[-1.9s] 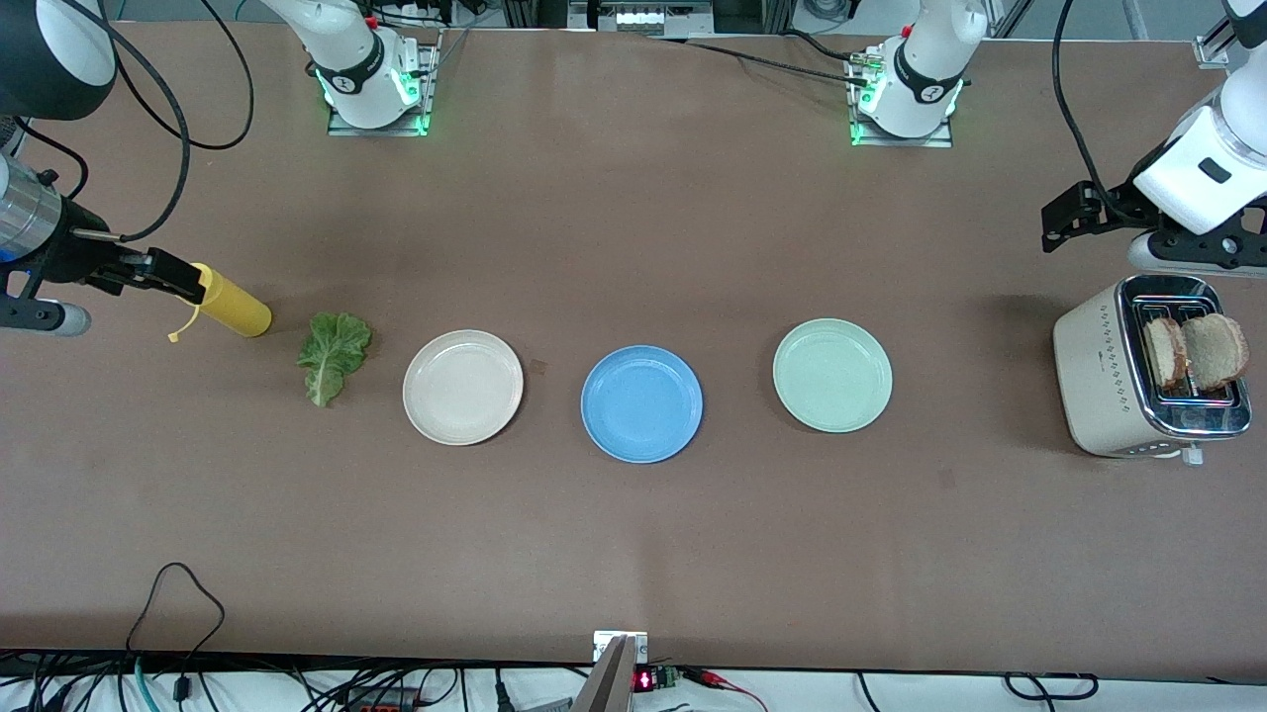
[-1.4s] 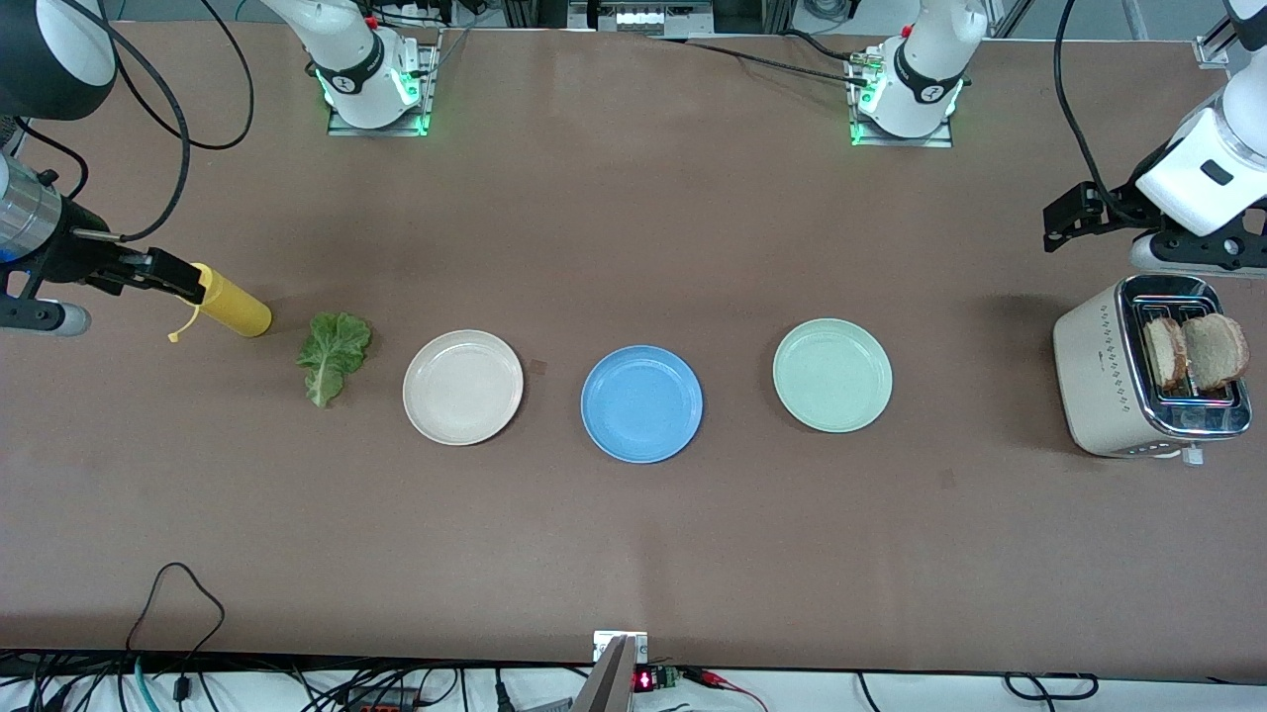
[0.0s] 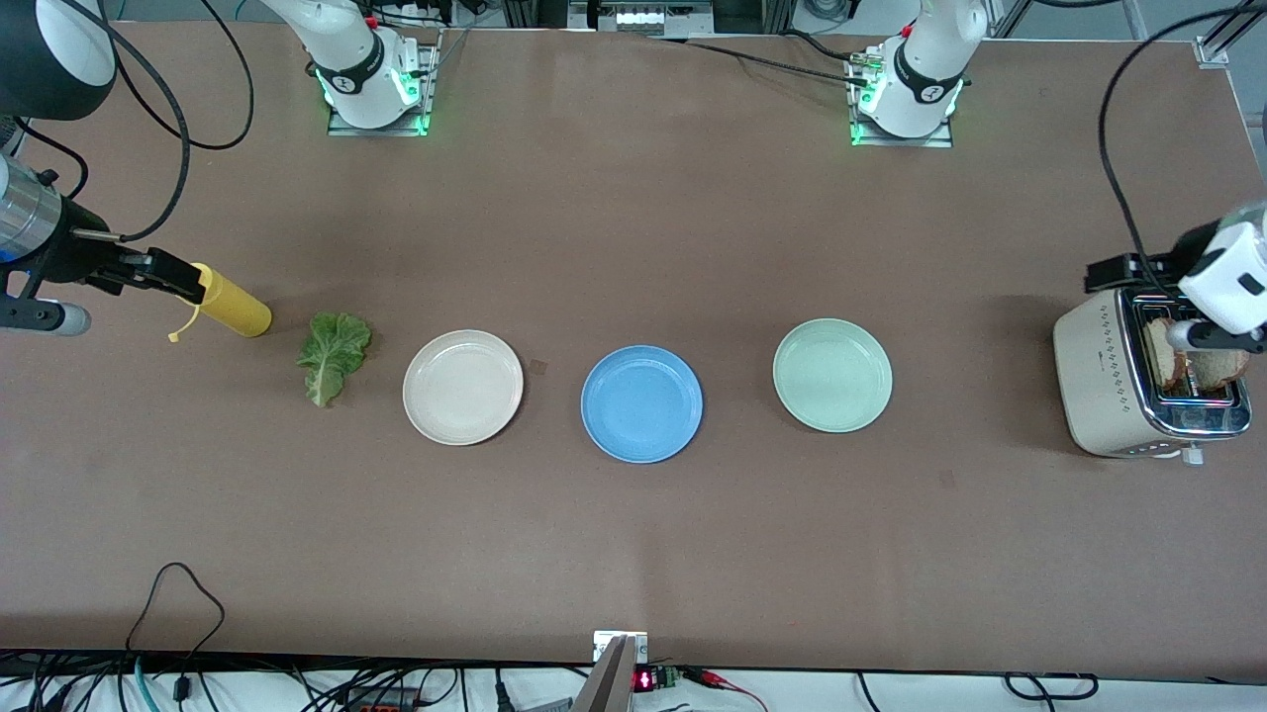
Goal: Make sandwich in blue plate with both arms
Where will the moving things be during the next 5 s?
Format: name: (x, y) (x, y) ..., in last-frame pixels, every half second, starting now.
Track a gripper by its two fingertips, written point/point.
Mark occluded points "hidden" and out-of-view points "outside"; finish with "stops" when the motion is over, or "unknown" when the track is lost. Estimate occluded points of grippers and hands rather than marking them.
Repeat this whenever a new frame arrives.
bread slice: (1160, 354) (1160, 354) (1160, 355) (1159, 357) (1145, 327) (1081, 312) (883, 339) (684, 365) (641, 390) (634, 395) (645, 399)
robot's left gripper: (1090, 286)/(1165, 286) (1154, 332)/(1235, 337) (1153, 355)/(1207, 361) (1159, 335)/(1168, 337) (1187, 315)/(1196, 316) (1099, 277)/(1106, 280) (818, 305)/(822, 309) (685, 348)/(688, 350) (656, 375)/(659, 377) (638, 369)/(651, 378) (680, 345)/(713, 377)

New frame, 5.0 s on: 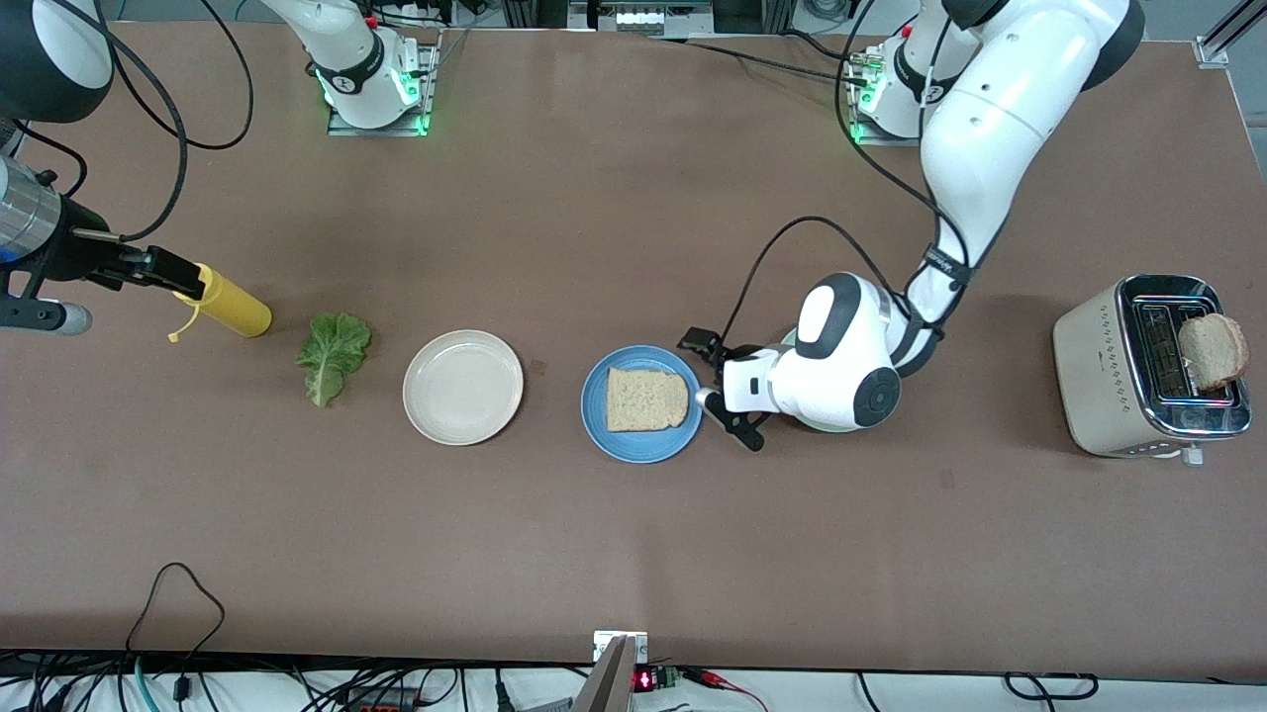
green lettuce leaf: (333, 354) (333, 354) (333, 354) (333, 354) (333, 354) (333, 354) (333, 354) (334, 353) (329, 358) (351, 364) (446, 361)
robot's left gripper: (684, 343)/(718, 376) (775, 312)/(824, 347) (931, 291)/(1006, 319) (1053, 279)/(1139, 292) (1052, 232)/(1137, 242) stops
robot's right gripper: (123, 284)/(196, 292) (133, 290)/(206, 298) (214, 335)/(277, 341) (252, 384)/(309, 389) (287, 393)/(339, 397) (294, 382)/(346, 385) (300, 382)/(340, 382) (318, 384)/(327, 383) (313, 392)/(315, 392) (325, 396)/(327, 396) (412, 392)/(413, 393)

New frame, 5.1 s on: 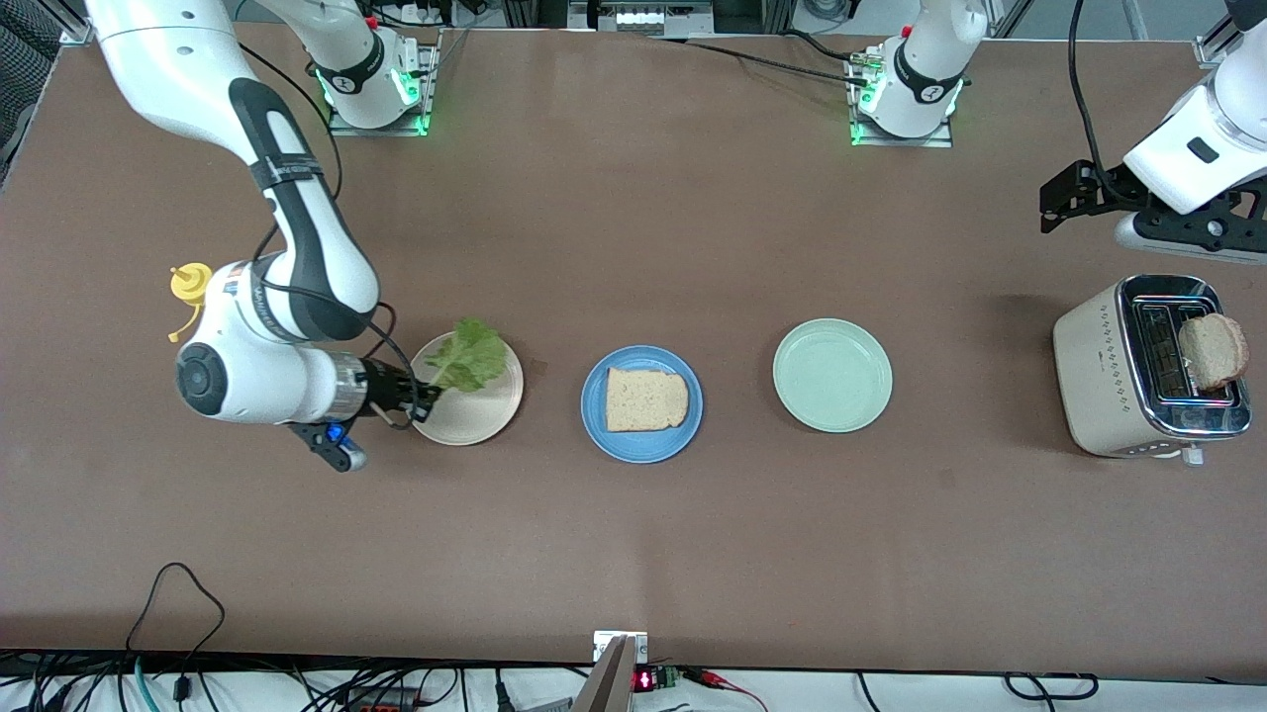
green lettuce leaf: (465, 360) (567, 387) (629, 401) stops
robot's left gripper: (1046, 226)/(1130, 237) (1046, 227)/(1130, 237) (1046, 226)/(1130, 237) (1046, 224)/(1129, 234) (1049, 222)/(1132, 231) (1049, 219)/(1131, 227) (1056, 249)/(1130, 248) (1094, 272)/(1168, 272) (1074, 272)/(1149, 276) stops
robot's right gripper: (434, 391)/(436, 393) (529, 408)/(530, 410) (588, 417)/(588, 419) (599, 418)/(601, 426) (569, 403)/(585, 443) (422, 388)/(458, 428) (286, 357)/(341, 378) (163, 325)/(225, 333) (111, 310)/(184, 315) (80, 301)/(159, 307) (89, 303)/(170, 307)

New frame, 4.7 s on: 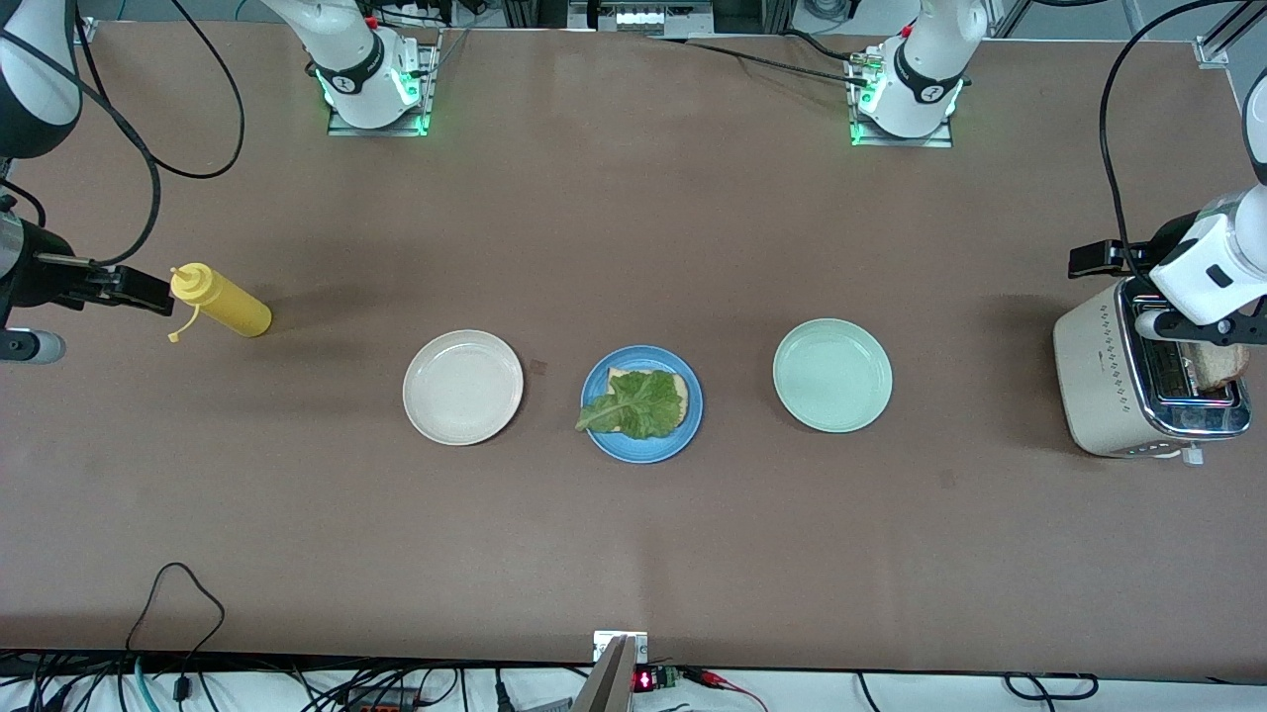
robot's right gripper: (85, 302)/(165, 307) (104, 298)/(184, 301) (118, 291)/(198, 286) (98, 264)/(172, 233) (73, 275)/(116, 221) (124, 293)/(145, 239) (179, 298)/(190, 247) (214, 315)/(225, 267) (226, 323)/(237, 275) (223, 341)/(236, 293) (236, 342)/(247, 294)

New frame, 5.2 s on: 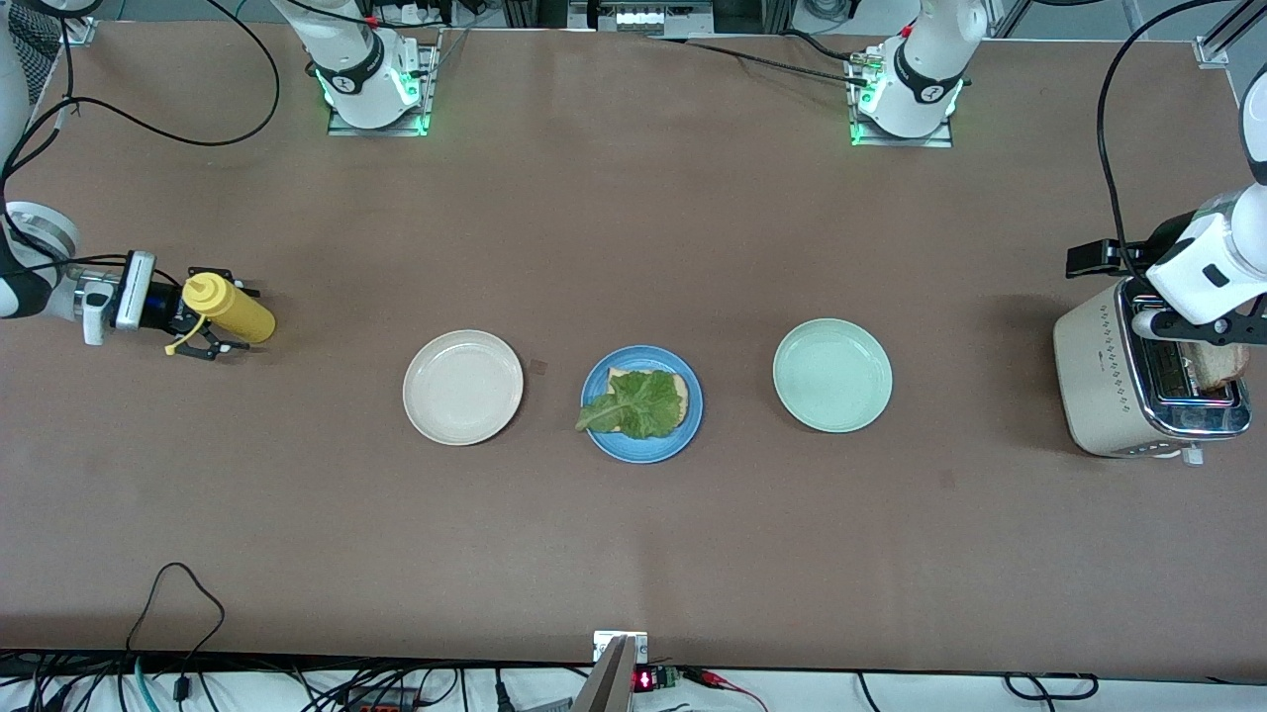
yellow mustard bottle: (230, 309) (245, 324) (266, 348) (315, 365) (432, 368) (499, 366) (515, 372) (464, 390) (333, 358) (223, 321) (194, 302)
robot's left gripper: (1071, 270)/(1147, 275) (1071, 270)/(1147, 275) (1071, 270)/(1147, 275) (1061, 268)/(1136, 273) (1049, 258)/(1125, 261) stops
robot's right gripper: (251, 344)/(260, 296) (273, 346)/(278, 313) (280, 381)/(285, 348) (317, 397)/(323, 361) (398, 397)/(405, 362) (478, 390)/(483, 359) (493, 393)/(500, 363) (438, 412)/(450, 382) (314, 384)/(325, 349) (226, 345)/(231, 310) (214, 326)/(217, 293)

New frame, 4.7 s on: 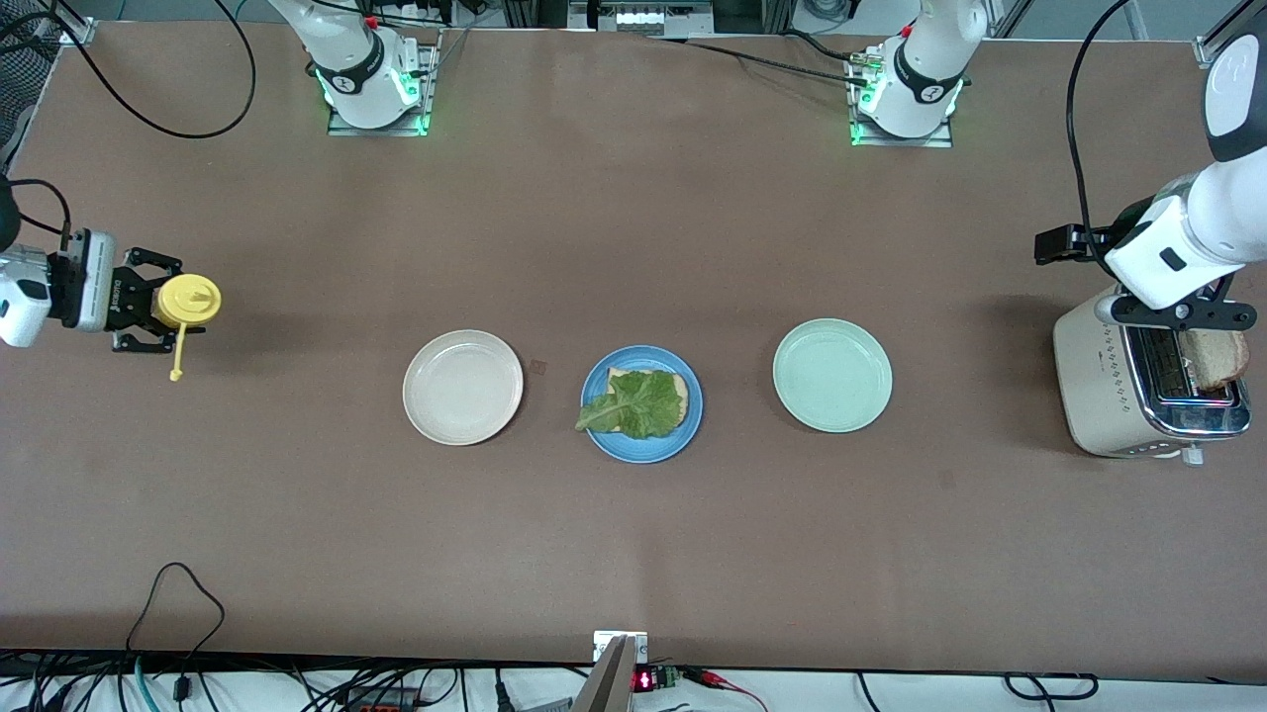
bread slice: (1210, 350) (1210, 350) (1210, 350) (1210, 350) (1208, 350) (1208, 343) (1209, 334) (1055, 326) (839, 330) (706, 362) (655, 390)
yellow mustard bottle: (186, 301) (201, 302) (209, 310) stops
robot's left gripper: (1041, 257)/(1118, 261) (1057, 264)/(1135, 267) (1167, 291)/(1245, 299) (1216, 323)/outside (1207, 336)/(1252, 350) (1223, 345)/(1230, 347) outside (1087, 324)/(1092, 328) (840, 308)/(842, 312) (730, 374)/(732, 376) (684, 380)/(686, 383)
robot's right gripper: (206, 330)/(210, 296) (230, 324)/(234, 293) (241, 333)/(246, 302) (252, 335)/(256, 306) (243, 343)/(249, 294) (232, 339)/(240, 290) (194, 333)/(203, 284) (136, 334)/(144, 280) (69, 323)/(74, 258) (99, 315)/(114, 242) (130, 296)/(196, 241)

